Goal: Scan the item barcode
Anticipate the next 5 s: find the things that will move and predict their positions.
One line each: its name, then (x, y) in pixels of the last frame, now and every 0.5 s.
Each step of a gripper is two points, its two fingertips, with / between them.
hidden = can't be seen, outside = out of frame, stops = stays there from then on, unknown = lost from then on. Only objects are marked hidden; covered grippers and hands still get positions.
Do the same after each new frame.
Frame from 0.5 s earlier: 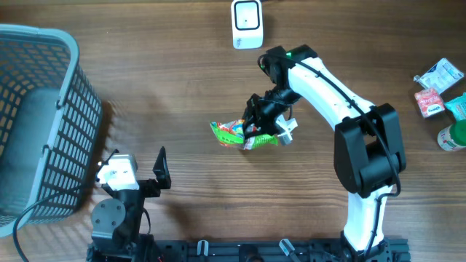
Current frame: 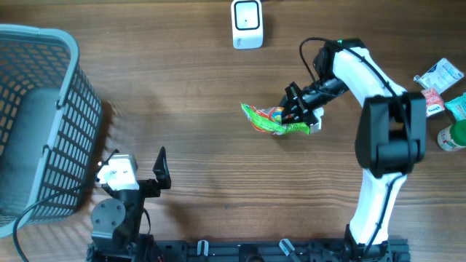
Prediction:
green colourful candy bag: (275, 121) (283, 109) (291, 97) (280, 70) (257, 32) (322, 45) (378, 64) (394, 98) stops
robot's right gripper: (271, 123)/(271, 123) (269, 114)/(269, 115) (285, 115)/(285, 116) (276, 47)/(276, 48) (264, 32)/(264, 33) (270, 20)/(270, 21) (397, 74)/(397, 76) (401, 67)/(416, 100) (424, 98)/(450, 137) (390, 115)/(435, 124) (340, 136)/(377, 130)

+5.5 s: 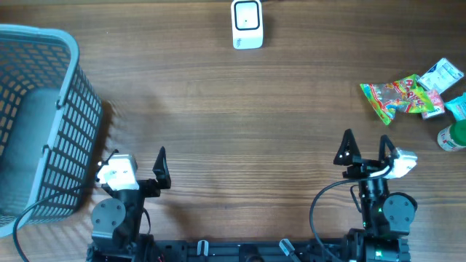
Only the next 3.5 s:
robot's left gripper: (120, 151)/(160, 149) (120, 151)/(160, 149) (120, 151)/(160, 149) (120, 151)/(160, 149) (122, 140)/(161, 139) (126, 138)/(165, 140) (126, 138)/(165, 140) unknown

